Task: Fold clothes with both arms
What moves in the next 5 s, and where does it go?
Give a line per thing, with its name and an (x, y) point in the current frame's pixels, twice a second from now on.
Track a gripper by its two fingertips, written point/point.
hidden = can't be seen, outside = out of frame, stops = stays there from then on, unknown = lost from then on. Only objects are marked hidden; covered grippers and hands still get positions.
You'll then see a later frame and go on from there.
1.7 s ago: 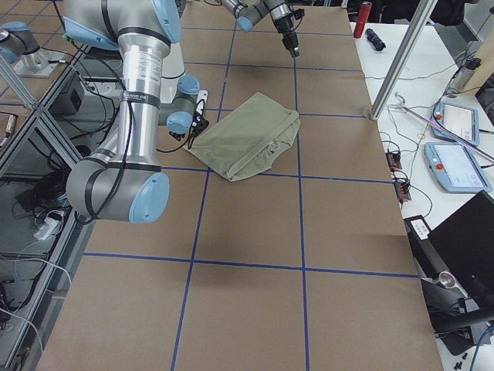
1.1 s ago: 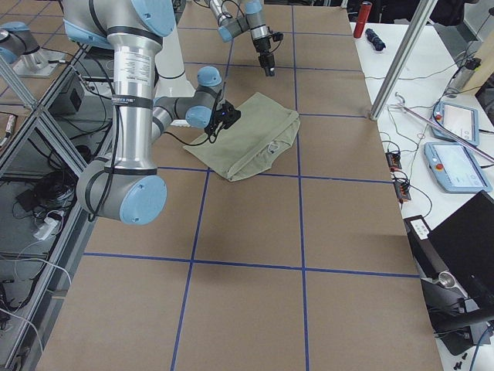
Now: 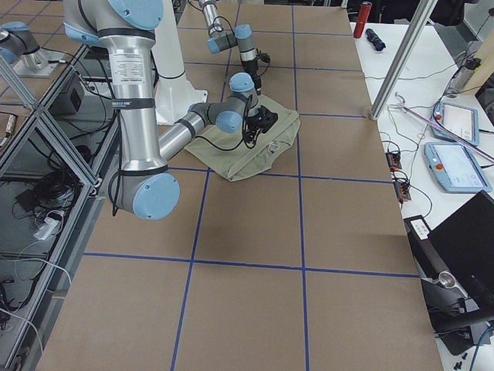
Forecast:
olive green shirt: (246, 137) (246, 137) (252, 133) (262, 125) (275, 117) (287, 111) stops
robot's left gripper: (255, 93)/(259, 96) (255, 94)/(258, 96) (257, 95)/(258, 95) (278, 85)/(278, 85) (320, 80)/(320, 80) (334, 82)/(335, 83) (323, 74)/(325, 76) (316, 69)/(318, 71) stops
robot's right gripper: (268, 129)/(255, 144) (267, 129)/(255, 144) (267, 130)/(254, 144) (267, 130)/(255, 144) (268, 129)/(255, 143) (268, 126)/(256, 141) (267, 115)/(256, 129) (253, 105)/(247, 118) (244, 104)/(244, 116) (241, 110)/(243, 121) (240, 117)/(242, 127)

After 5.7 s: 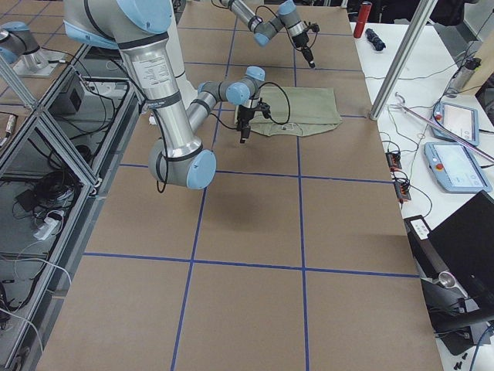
robot's right gripper: (238, 132)/(242, 143) (243, 123)/(247, 135) (251, 113)/(255, 124) (254, 118)/(258, 129) (256, 131)/(260, 142) (258, 122)/(263, 133) (271, 111)/(274, 122) (277, 115)/(280, 125) (283, 123)/(287, 133) (292, 140)/(297, 151) (286, 129)/(288, 140)

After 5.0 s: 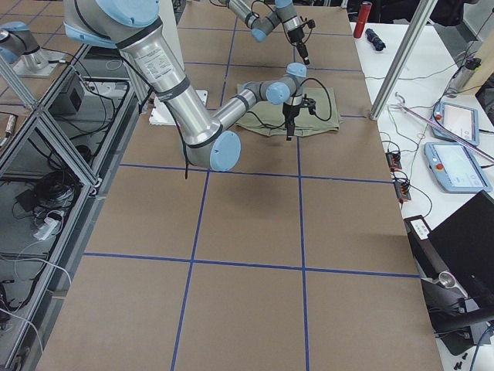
robot's left gripper: (307, 64)/(308, 65) (307, 64)/(308, 65) (307, 64)/(308, 64) (307, 63)/(308, 64) (307, 63)/(308, 63) (305, 62)/(307, 62) (304, 61)/(306, 61) (304, 61)/(305, 61) (304, 61)/(305, 61) (304, 60)/(305, 61) (288, 65)/(290, 65)
robot's right gripper: (286, 129)/(288, 140) (269, 114)/(261, 126) (257, 113)/(246, 125) (251, 115)/(239, 126) (249, 120)/(239, 129) (246, 123)/(239, 129) (246, 123)/(239, 129) (243, 123)/(240, 126) (242, 125)/(241, 125) stops

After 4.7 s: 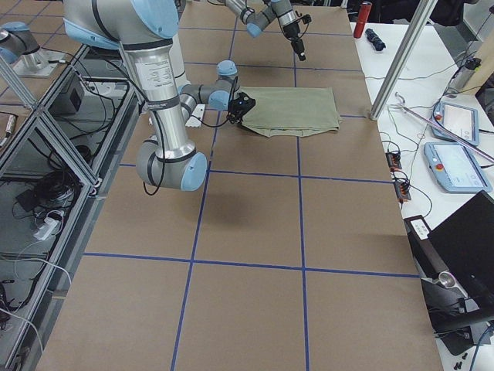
olive green shirt: (287, 111) (285, 111) (283, 112) (282, 113) (282, 113) (278, 113) (270, 113) (268, 113) (272, 113) (277, 114) (281, 115)
robot's left gripper: (301, 61)/(303, 61) (271, 69)/(274, 68) (243, 80)/(247, 80) (232, 87)/(235, 88) (230, 89)/(233, 90) (231, 90)/(231, 90) (227, 81)/(228, 81) (218, 70)/(218, 70) (241, 66)/(241, 66) (268, 68)/(268, 68) (281, 74)/(281, 74)
robot's right gripper: (241, 123)/(240, 124) (236, 123)/(235, 124) (233, 123)/(233, 123) (233, 123)/(233, 123) (233, 123)/(232, 123) (233, 123)/(232, 123) (226, 121)/(225, 121) (221, 110)/(221, 111) (247, 105)/(246, 106) (270, 113)/(270, 114) (284, 118)/(283, 119)

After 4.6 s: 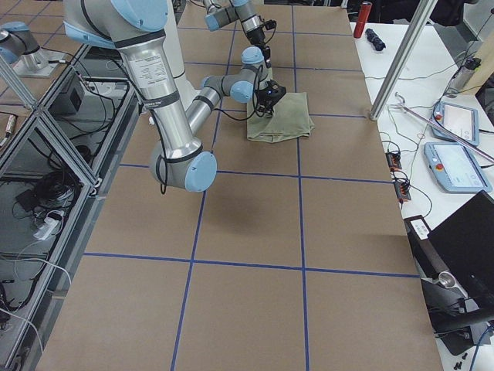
robot's left gripper: (270, 69)/(270, 69) (282, 75)/(283, 75) (294, 81)/(295, 81) (311, 76)/(313, 77) (312, 69)/(314, 70) (314, 39)/(313, 41) (314, 7)/(312, 10) outside outside/(293, 1) outside/(287, 1) outside/(285, 2)
robot's right gripper: (272, 114)/(272, 115) (285, 119)/(285, 119) (297, 125)/(295, 126) (328, 136)/(322, 148) (336, 149)/(331, 166) (337, 180)/(337, 201) (333, 201)/(337, 225) (314, 206)/(318, 231) (293, 215)/(297, 240) (290, 221)/(293, 247) (295, 215)/(299, 240)

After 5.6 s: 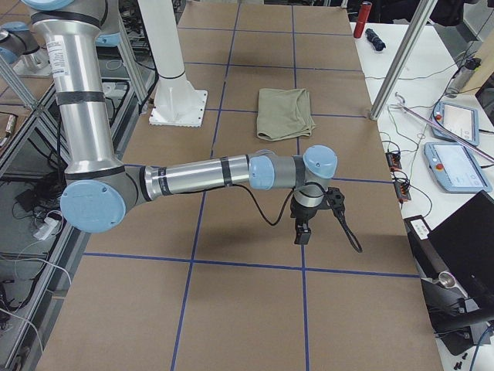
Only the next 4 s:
robot's right gripper: (294, 219)/(298, 243) (289, 221)/(294, 246) (289, 220)/(294, 244) (289, 220)/(293, 245) (290, 220)/(296, 244) (286, 220)/(292, 245) (283, 222)/(289, 247) stops

